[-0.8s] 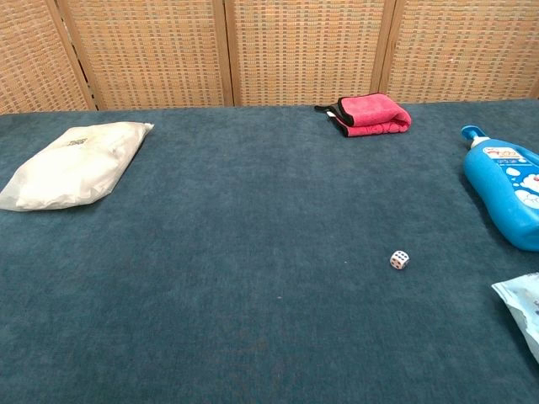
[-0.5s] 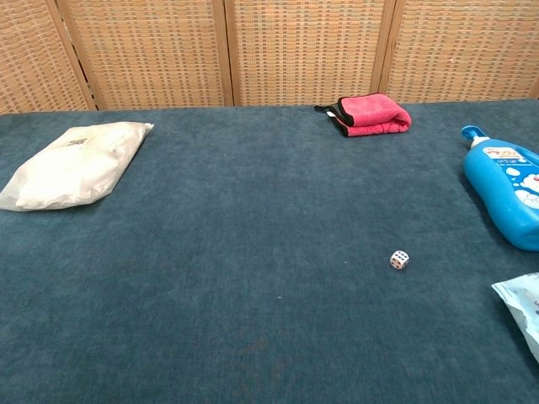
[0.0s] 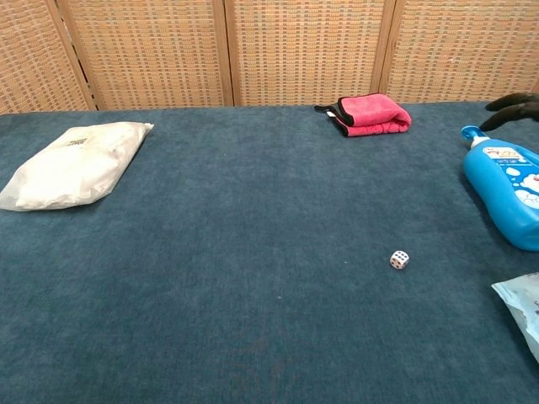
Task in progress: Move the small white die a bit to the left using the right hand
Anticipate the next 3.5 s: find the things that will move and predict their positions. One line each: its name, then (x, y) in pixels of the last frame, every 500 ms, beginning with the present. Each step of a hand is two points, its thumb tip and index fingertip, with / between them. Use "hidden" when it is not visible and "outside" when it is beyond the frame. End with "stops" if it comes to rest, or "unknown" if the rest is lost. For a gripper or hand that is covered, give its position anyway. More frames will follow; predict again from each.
small white die: (399, 260) (399, 260) (399, 260) (399, 260) (400, 261) (389, 249) (376, 130) (292, 235)
right robot hand: (537, 173)/(481, 129) (439, 237)/(419, 213) (403, 267)/(386, 245) (402, 268)/(385, 247) (403, 267)/(396, 256) (392, 255)/(386, 243) (377, 136)/(372, 124) (389, 120)/(350, 29)

